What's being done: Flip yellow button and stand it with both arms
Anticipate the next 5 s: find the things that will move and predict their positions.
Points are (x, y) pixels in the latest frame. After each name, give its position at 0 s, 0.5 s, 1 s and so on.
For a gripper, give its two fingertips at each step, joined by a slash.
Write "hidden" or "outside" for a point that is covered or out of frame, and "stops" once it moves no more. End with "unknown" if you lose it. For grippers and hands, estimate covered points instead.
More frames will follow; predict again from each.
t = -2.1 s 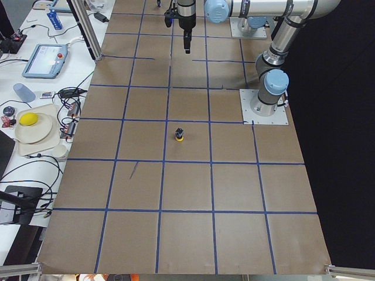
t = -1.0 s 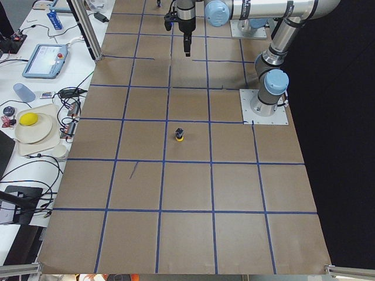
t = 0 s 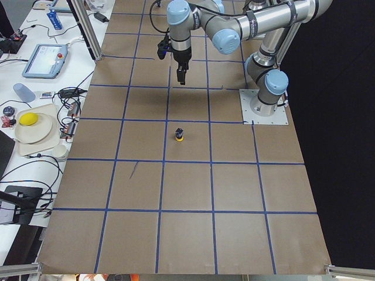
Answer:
robot's left gripper: (183, 83)/(186, 69) (179, 107)/(185, 93) (172, 127)/(180, 114) (172, 133)/(180, 120) (172, 136)/(180, 123) (173, 138)/(181, 125) (174, 139)/(182, 126) (175, 138)/(182, 128) (177, 135)/(181, 129) (178, 115)/(181, 108) (174, 77)/(174, 70)

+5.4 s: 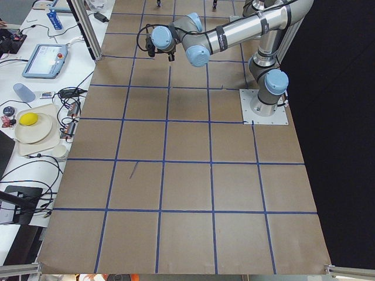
robot's left gripper: (172, 50)/(171, 43) (168, 21)/(165, 13) (172, 6)/outside outside outside outside outside outside outside (178, 22)/(169, 6) (170, 48)/(163, 32)

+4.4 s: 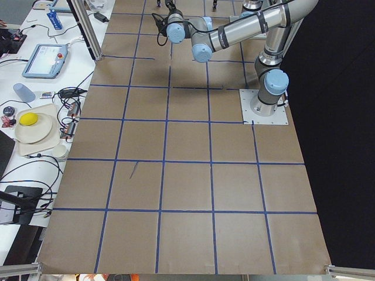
robot's left gripper: (180, 15)/(171, 0) (171, 42)/(163, 27) (178, 63)/(174, 50) (184, 59)/(183, 47) (185, 55)/(185, 44) stops
robot's right gripper: outside outside outside outside outside outside (186, 0)/outside outside outside outside outside

